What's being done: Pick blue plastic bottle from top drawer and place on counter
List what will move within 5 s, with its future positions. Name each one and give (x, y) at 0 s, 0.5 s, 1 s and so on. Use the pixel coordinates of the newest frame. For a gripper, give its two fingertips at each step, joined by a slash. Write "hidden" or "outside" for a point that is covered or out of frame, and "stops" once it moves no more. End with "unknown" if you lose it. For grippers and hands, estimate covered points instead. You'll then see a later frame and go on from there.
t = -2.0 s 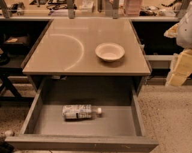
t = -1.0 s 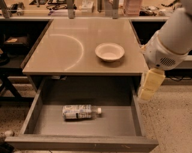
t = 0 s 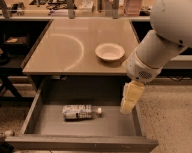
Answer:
robot gripper: (124, 112)/(122, 65) (105, 120)/(107, 74) (98, 120)/(101, 76) (93, 120)/(98, 78) (85, 121)/(92, 82) (79, 123)/(87, 86) (77, 128)/(85, 92) (75, 129)/(83, 95) (74, 128)/(82, 96) (72, 128)/(79, 100) (72, 126)/(78, 103)

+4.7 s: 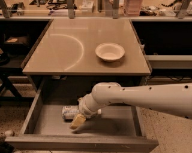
plastic water bottle: (80, 112) (80, 114) (80, 115) (79, 109) (80, 99) (78, 86) (75, 74) (72, 65) (68, 59) (64, 55) (63, 53)
robot gripper: (72, 128)/(78, 101) (72, 125)/(78, 104) (73, 122)/(77, 106) (72, 117)/(76, 101) (72, 107)/(76, 91) (69, 95)/(73, 78) (66, 83)/(70, 67) (63, 73)/(68, 58) (60, 67)/(64, 53) (57, 62)/(61, 49) (56, 60)/(59, 47)

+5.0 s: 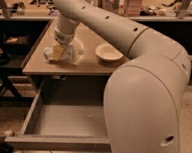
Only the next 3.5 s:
robot gripper: (56, 60)/(59, 47) (55, 61)/(60, 48) (55, 61)/(60, 47) (55, 62)/(60, 46) (52, 64)/(62, 42) (50, 61)/(61, 36) (51, 45)/(62, 18) (53, 32)/(64, 4)

